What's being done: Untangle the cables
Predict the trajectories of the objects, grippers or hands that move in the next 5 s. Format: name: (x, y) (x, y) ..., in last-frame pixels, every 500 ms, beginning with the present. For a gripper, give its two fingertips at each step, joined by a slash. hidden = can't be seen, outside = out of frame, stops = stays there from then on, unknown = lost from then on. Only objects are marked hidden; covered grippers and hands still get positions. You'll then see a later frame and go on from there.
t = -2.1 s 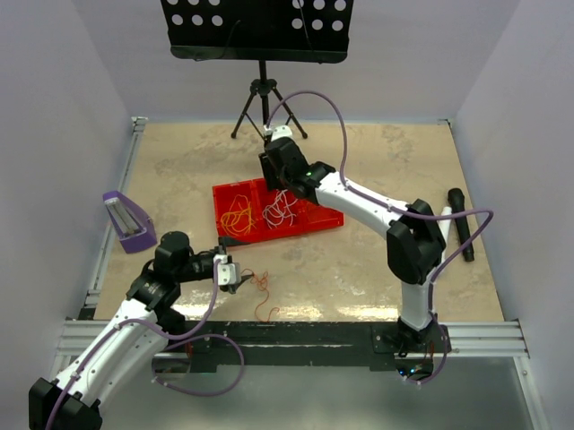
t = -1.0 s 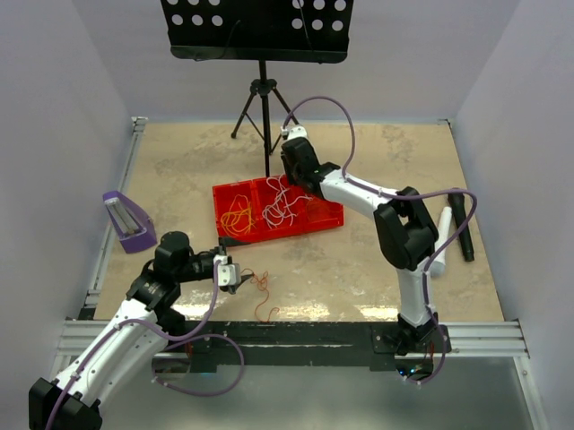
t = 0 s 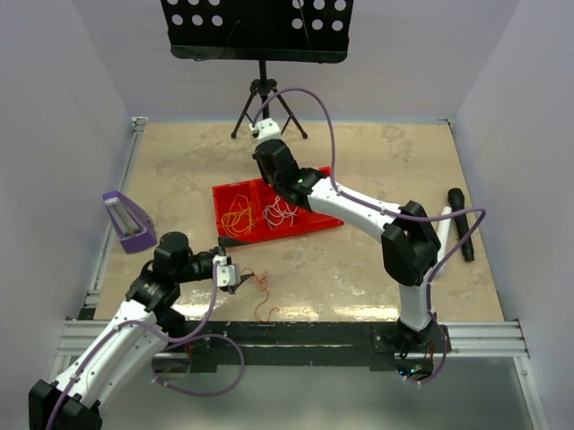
robot's right gripper: (270, 163)/(270, 163) (264, 166)/(264, 166) (255, 159)/(256, 159) (277, 196)/(277, 196) (292, 206)/(292, 206) (288, 202)/(288, 202) (274, 199)/(275, 199) (266, 192)/(282, 189) (302, 178)/(317, 180) (294, 186)/(309, 187) (294, 191)/(302, 192)

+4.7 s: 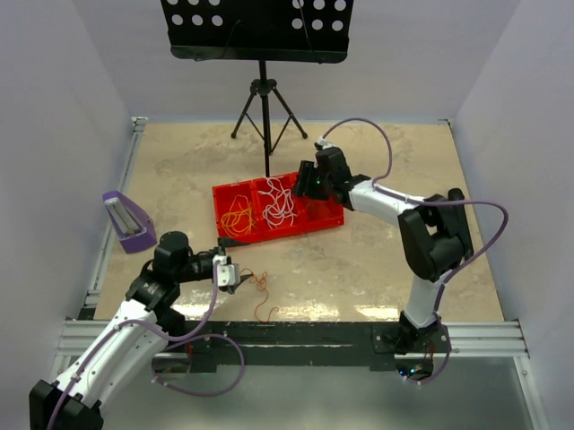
orange cable: (261, 292) (261, 292) (261, 292) (261, 292) (259, 293) (256, 293) (246, 294) stops
robot's right gripper: (293, 191)/(307, 193) (296, 189)/(302, 190) (304, 183)/(306, 183) (314, 186)/(327, 186) (312, 188)/(323, 184) (311, 189)/(320, 185) (304, 185)/(311, 181) (308, 183)/(308, 183) (324, 181)/(324, 181) (326, 167)/(326, 167) (323, 193)/(323, 193)

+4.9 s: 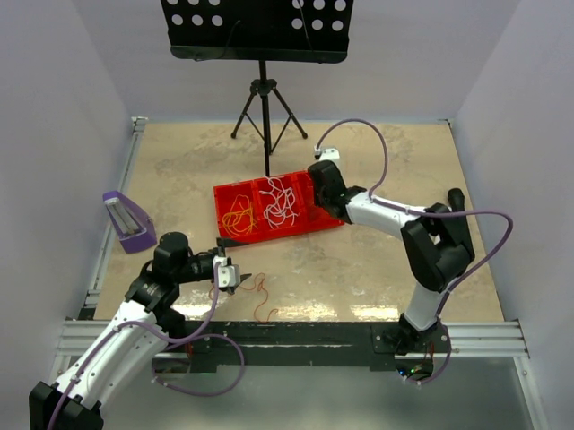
orange cable: (246, 294) (246, 294) (246, 294) (246, 294) (245, 294) (244, 294) (260, 270) (304, 207) (314, 195) stops
robot's left gripper: (248, 244)/(251, 273) (248, 244)/(251, 273) (247, 241)/(251, 273) (239, 222)/(251, 256) (216, 199)/(241, 225) (216, 204)/(239, 231) (217, 204)/(240, 231) (212, 197)/(238, 222) stops
robot's right gripper: (323, 193)/(323, 193) (321, 207)/(321, 207) (310, 190)/(320, 189) (296, 194)/(311, 190) (262, 293)/(275, 281) (254, 286)/(259, 283) (260, 261)/(260, 261) (318, 189)/(318, 189) (324, 175)/(324, 175) (327, 175)/(327, 175) (342, 153)/(342, 153)

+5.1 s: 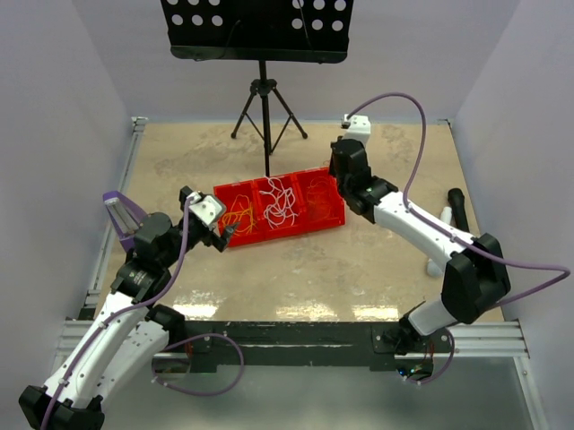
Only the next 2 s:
robot's left gripper: (212, 196)/(238, 221) (212, 196)/(238, 221) (212, 196)/(238, 221) (212, 205)/(237, 227) (204, 184)/(234, 201)
robot's right gripper: (340, 155)/(340, 155) (331, 165)/(331, 165) (313, 185)/(313, 185) (302, 198)/(318, 198) (307, 158)/(337, 158)

